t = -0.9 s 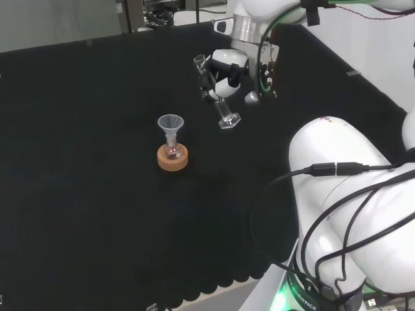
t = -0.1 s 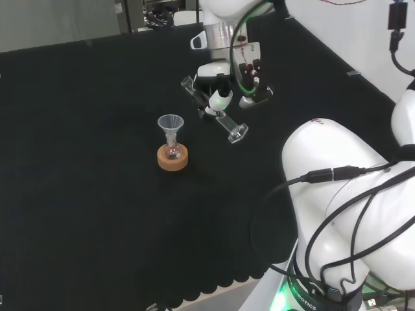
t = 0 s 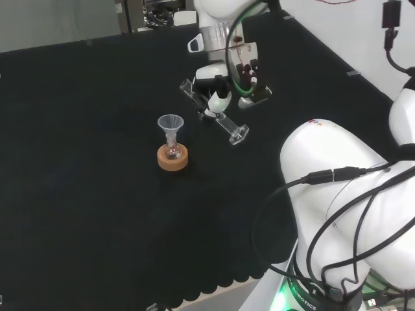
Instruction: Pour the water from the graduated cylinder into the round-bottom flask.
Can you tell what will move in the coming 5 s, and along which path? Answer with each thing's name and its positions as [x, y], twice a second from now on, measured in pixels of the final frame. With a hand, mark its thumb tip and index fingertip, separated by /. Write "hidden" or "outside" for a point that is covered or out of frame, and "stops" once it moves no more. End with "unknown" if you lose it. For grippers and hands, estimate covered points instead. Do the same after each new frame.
clear graduated cylinder: [213, 111] [213, 119] [217, 122] stops
white and black robot hand: [202, 117]/[200, 99] [205, 128]/[198, 111] [210, 131]/[201, 114] [210, 132]/[200, 116] [210, 134]/[198, 118] [209, 134]/[196, 119] [210, 135]/[197, 119] [209, 136]/[196, 119] stops

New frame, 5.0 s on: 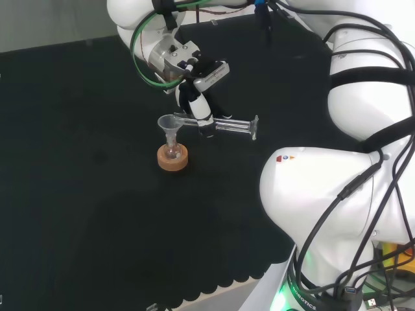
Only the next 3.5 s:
clear graduated cylinder: [215, 123] [217, 121] [218, 119] [216, 119] [211, 119] [207, 118] [207, 116] [209, 111]
white and black robot hand: [209, 135]/[194, 119] [210, 133]/[195, 117] [212, 131]/[196, 115] [209, 131]/[194, 115] [205, 131]/[189, 115] [200, 131]/[185, 114] [200, 127]/[186, 110] [202, 122]/[189, 106]

